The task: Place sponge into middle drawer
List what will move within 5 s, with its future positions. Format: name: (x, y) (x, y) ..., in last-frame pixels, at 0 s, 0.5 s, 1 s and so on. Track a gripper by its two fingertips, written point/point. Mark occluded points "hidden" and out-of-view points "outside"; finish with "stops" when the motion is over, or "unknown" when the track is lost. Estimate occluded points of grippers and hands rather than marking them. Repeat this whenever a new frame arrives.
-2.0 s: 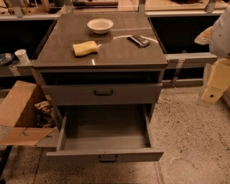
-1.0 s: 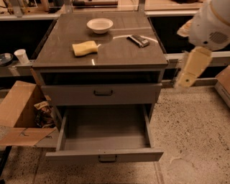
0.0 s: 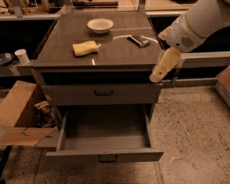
robot gripper: (154, 80)/(159, 36) (132, 66)/(143, 31) (124, 61)/(137, 31) (118, 58)/(133, 31) (109, 55)/(126, 31) (100, 52)/(117, 30) (91, 52)/(108, 31) (87, 52)/(104, 32) (84, 52)/(102, 33) (83, 54)/(99, 36) (83, 54)/(96, 37)

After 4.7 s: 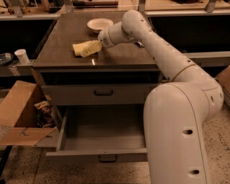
yellow sponge: (86, 49) (86, 47) (86, 46) (85, 47) (84, 50) (84, 54) (81, 64) (77, 80) (74, 103) (78, 112) (83, 121)
robot gripper: (82, 55)/(98, 36) (83, 53)/(95, 37) (83, 52)/(92, 38) (83, 53)/(90, 40) (83, 57)/(89, 43) (83, 61)/(89, 47) (81, 72)/(85, 55) (77, 88)/(81, 69) (74, 110)/(77, 92) (77, 119)/(82, 102) (81, 128)/(87, 112)

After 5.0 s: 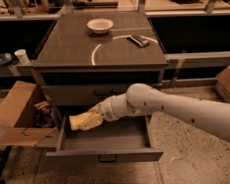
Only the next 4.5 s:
yellow sponge: (83, 121) (90, 134) (93, 139) (94, 137) (98, 135) (103, 132) (105, 131) (107, 131) (109, 131) (112, 130)
robot gripper: (81, 128)/(87, 112) (87, 140)/(95, 127) (89, 144)/(98, 132) (91, 143)/(99, 131) (96, 139)/(104, 129) (100, 136)/(108, 127) (103, 134)/(110, 127) (105, 134)/(111, 127) (107, 134)/(113, 127) (109, 133)/(115, 126)

